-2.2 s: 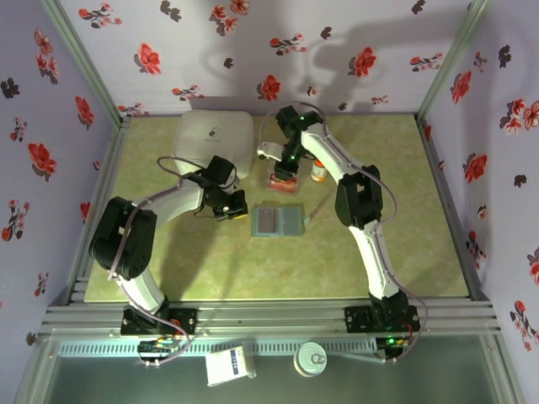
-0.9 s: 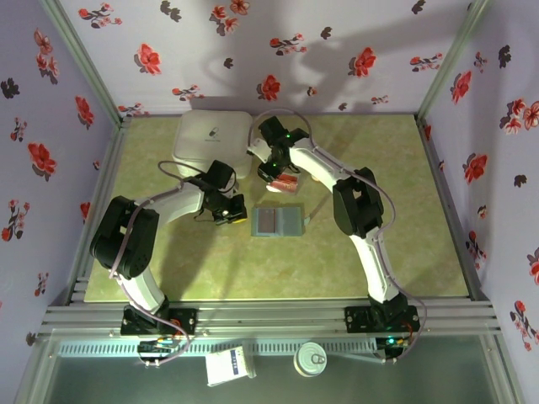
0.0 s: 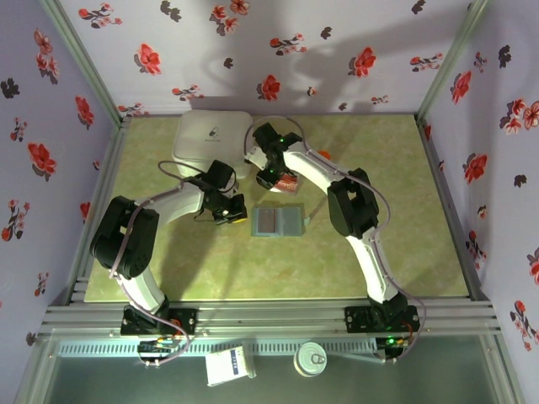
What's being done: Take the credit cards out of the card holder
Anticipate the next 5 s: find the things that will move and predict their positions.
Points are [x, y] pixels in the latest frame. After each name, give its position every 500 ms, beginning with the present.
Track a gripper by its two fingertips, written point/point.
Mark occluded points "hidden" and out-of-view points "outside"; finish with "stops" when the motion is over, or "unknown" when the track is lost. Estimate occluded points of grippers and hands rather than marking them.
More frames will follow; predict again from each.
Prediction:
robot's right gripper: [266, 184]/[272, 175] [264, 192]/[268, 184] [265, 197]/[268, 189] [269, 196]/[270, 191] [271, 194]/[271, 192] [273, 195]/[273, 190] [275, 192]/[275, 185] [277, 184]/[279, 177] [278, 199]/[284, 198] [269, 214]/[277, 217] [266, 216]/[272, 219]

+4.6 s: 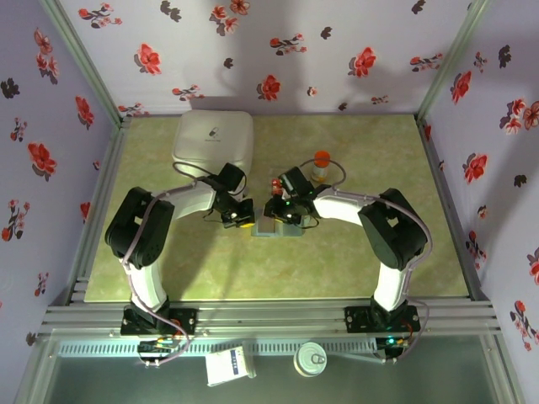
robot's left gripper: [253, 224]/[253, 224] [253, 224]/[253, 224] [252, 225]/[252, 225] [251, 221]/[251, 221] [260, 217]/[262, 216] [261, 222]/[267, 220] [265, 220]/[267, 219] [272, 214]/[276, 213] [286, 215]/[293, 213] [287, 215]/[294, 212] [263, 214]/[268, 212]
robot's right gripper: [267, 214]/[274, 217] [266, 217]/[273, 219] [270, 218]/[277, 220] [273, 219]/[279, 221] [276, 220]/[280, 221] [276, 219]/[279, 221] [276, 219]/[279, 221] [282, 210]/[286, 212] [300, 211]/[306, 214] [303, 212]/[308, 216] [282, 209]/[288, 211]

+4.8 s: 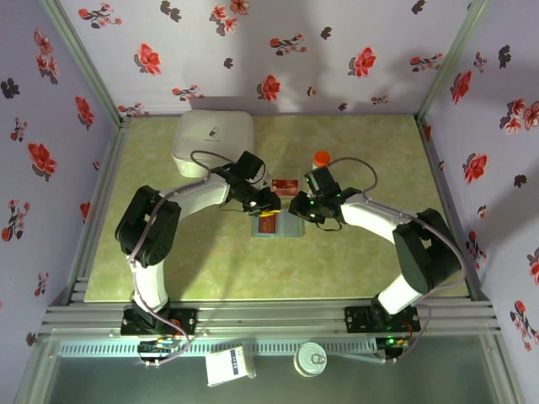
robot's left gripper: [274, 213]/[279, 210] [257, 215]/[261, 213] [258, 217]/[258, 217] stops
robot's right gripper: [292, 210]/[298, 213] [276, 213]/[281, 215] [273, 214]/[278, 216] [273, 214]/[277, 216] [273, 215]/[278, 217] [271, 214]/[275, 216] [271, 215]/[275, 217] [268, 215]/[272, 217] [271, 216]/[274, 218] [273, 216]/[277, 218] [273, 213]/[278, 215]

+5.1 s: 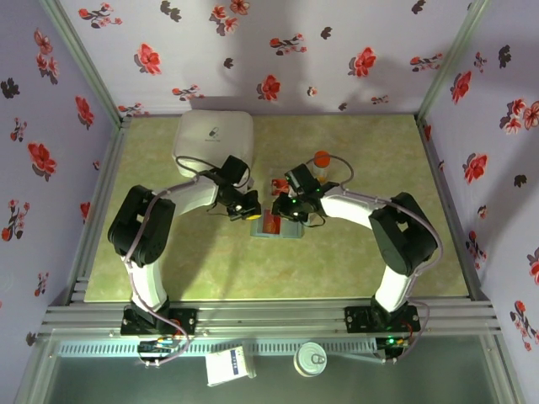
red credit card: [271, 222] [271, 222] [271, 222] [271, 222] [270, 221] [270, 221] [270, 221] [271, 221] [275, 221] [280, 218] [287, 205]
robot's right gripper: [275, 212]/[281, 214] [280, 217]/[285, 219] [277, 217]/[281, 220] [276, 219]/[280, 221] [277, 219]/[279, 220] [284, 220]/[285, 221] [276, 219]/[281, 221] [274, 218]/[276, 219] [279, 217]/[279, 217] [285, 213]/[285, 214] [291, 199]/[291, 199]

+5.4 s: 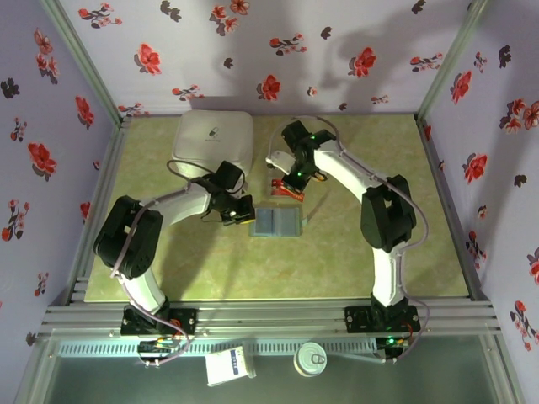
red credit card: [291, 192] [288, 184] [286, 181] [285, 184] stops
robot's right gripper: [290, 188]/[291, 188] [285, 177]/[285, 177] [285, 176]/[285, 176] [284, 182]/[284, 179] [282, 181]/[285, 178] [262, 204]/[264, 204] [267, 207]/[269, 207] [271, 215]/[272, 215] [268, 215]/[274, 217] [264, 218]/[269, 220] [268, 219]/[274, 221]

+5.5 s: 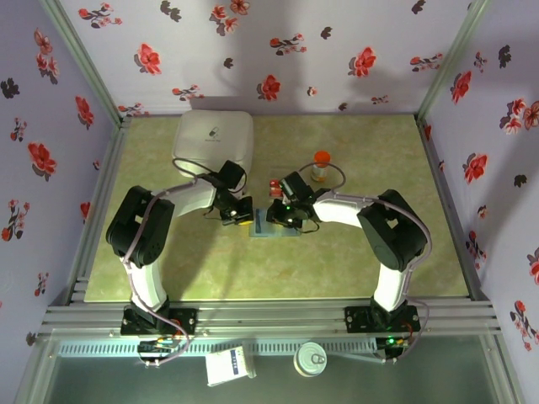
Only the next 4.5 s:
robot's left gripper: [251, 221]/[251, 221] [256, 215]/[258, 214] [260, 218]/[266, 215] [260, 219]/[266, 217] [262, 218]/[265, 216] [259, 219]/[266, 217] [261, 219]/[268, 217] [260, 220]/[267, 217] [264, 218]/[268, 217] [265, 216]/[269, 215]

